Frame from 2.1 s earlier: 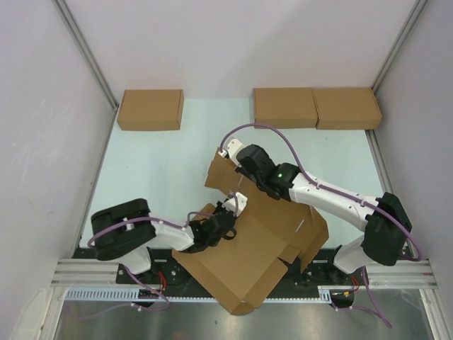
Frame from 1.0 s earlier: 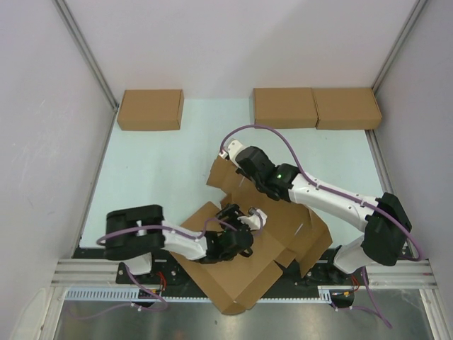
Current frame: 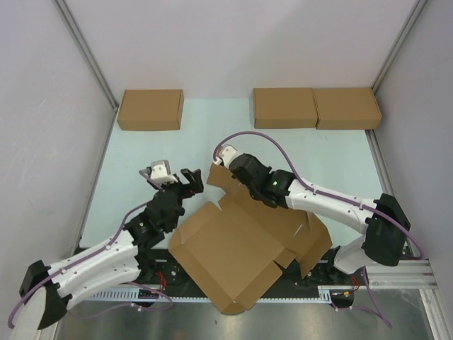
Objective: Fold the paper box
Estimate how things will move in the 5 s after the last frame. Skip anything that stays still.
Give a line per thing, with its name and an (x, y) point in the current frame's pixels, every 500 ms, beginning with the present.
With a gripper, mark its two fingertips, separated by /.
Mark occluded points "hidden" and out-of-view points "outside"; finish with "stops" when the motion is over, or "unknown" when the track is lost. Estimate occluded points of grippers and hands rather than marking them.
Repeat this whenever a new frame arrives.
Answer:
unfolded brown cardboard box: (251, 238) (253, 217) (254, 216) (254, 217) (254, 217) (254, 217) (254, 218) (253, 220) (252, 223) (251, 225) (252, 227)
robot's left gripper: (176, 173)/(197, 169) (174, 158)/(193, 149) (192, 142)/(205, 137) (206, 145)/(217, 149) (218, 149)/(225, 153) (220, 152)/(230, 159) (223, 151)/(224, 152) (225, 155)/(225, 155) (221, 165)/(221, 165) (219, 167)/(219, 167) (221, 174)/(221, 174)
robot's right gripper: (257, 166)/(257, 166) (260, 154)/(260, 154) (258, 155)/(258, 155) (256, 157)/(256, 157) (255, 157)/(255, 157) (255, 157)/(255, 157) (255, 157)/(255, 157) (259, 155)/(259, 155) (256, 158)/(256, 158) stops

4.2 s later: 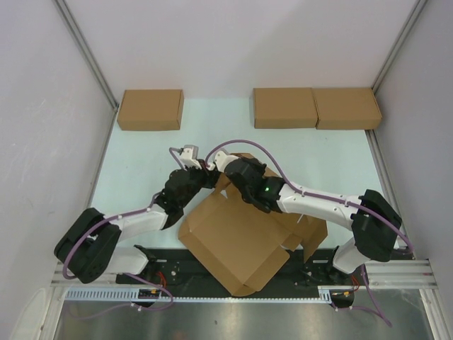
unfolded brown cardboard box: (251, 224) (252, 226) (252, 227) (252, 229) (253, 230) (254, 230) (255, 230) (258, 224) (262, 213) (263, 208) (265, 205)
robot's left gripper: (221, 166)/(221, 166) (222, 172)/(222, 172) (220, 174)/(220, 174) (219, 178)/(221, 177) (217, 183)/(222, 180) (219, 187)/(223, 185) (218, 186)/(220, 185) (224, 180)/(225, 179) (230, 168)/(231, 168) (231, 165)/(231, 164) (226, 163)/(231, 161)
robot's right gripper: (256, 159)/(256, 159) (255, 160)/(255, 160) (253, 162)/(253, 162) (253, 166)/(253, 166) (254, 167)/(254, 167) (252, 168)/(252, 168) (252, 171)/(253, 169) (257, 167)/(257, 167) (262, 156)/(262, 155) (265, 153)/(265, 153) (269, 152)/(269, 152)

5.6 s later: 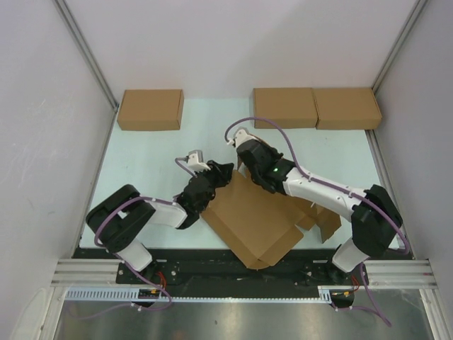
robot's left gripper: (226, 164)/(231, 163) (223, 171)/(226, 171) (239, 178)/(240, 178) (227, 172)/(229, 172) (220, 171)/(222, 170) (209, 164)/(211, 162) (223, 126)/(225, 125) (238, 146)/(239, 145) (243, 151)/(244, 150) (243, 153)/(244, 152) (243, 164)/(245, 163)

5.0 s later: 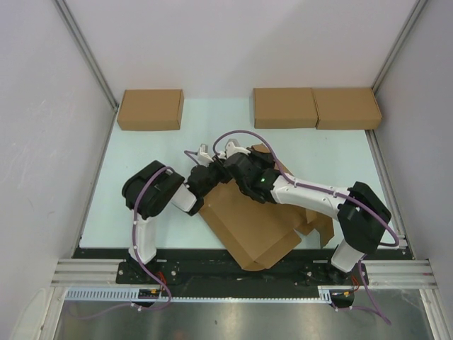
robot's left gripper: (243, 164)/(245, 163) (246, 170)/(249, 169) (245, 170)/(250, 170) (245, 165)/(254, 165) (247, 162)/(260, 165) (255, 162)/(267, 169) (259, 163)/(269, 169) (259, 165)/(269, 172) stops
robot's right gripper: (273, 154)/(273, 154) (275, 153)/(275, 153) (276, 153)/(276, 153) (278, 153)/(278, 153) (282, 152)/(282, 152) (283, 153)/(283, 153) (283, 153)/(283, 153) (282, 154)/(282, 154) (280, 155)/(281, 154) (275, 157)/(278, 154) (277, 155)/(278, 154)

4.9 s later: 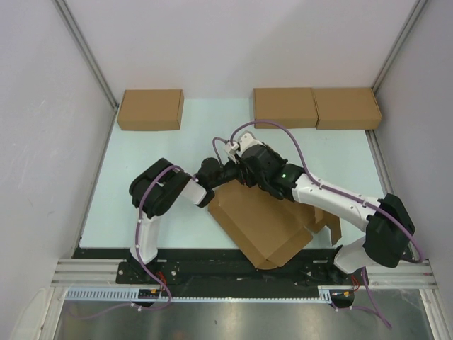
robot's left gripper: (259, 165)/(268, 173) (258, 165)/(267, 172) (257, 164)/(266, 171) (255, 163)/(265, 169) (250, 160)/(258, 166) (250, 161)/(257, 167) (244, 158)/(250, 164) (245, 158)/(250, 165) (248, 158)/(253, 166) (248, 159)/(252, 167) (236, 152)/(242, 157)
robot's right gripper: (275, 156)/(276, 155) (274, 156)/(279, 152) (273, 152)/(275, 150) (278, 149)/(278, 149) (276, 150)/(276, 150) (274, 150)/(274, 150) (277, 148)/(277, 148) (284, 145)/(284, 145) (277, 150)/(277, 150) stops

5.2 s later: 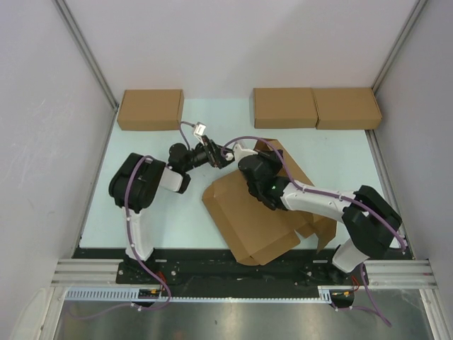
robot's left gripper: (233, 150)/(240, 154) (219, 144)/(227, 141) (200, 121)/(216, 112) (209, 146)/(223, 142) (231, 151)/(241, 153) (244, 151)/(254, 156) (247, 155)/(257, 161) (247, 164)/(257, 167) (251, 156)/(260, 160) (249, 152)/(258, 156) (241, 153)/(250, 155)

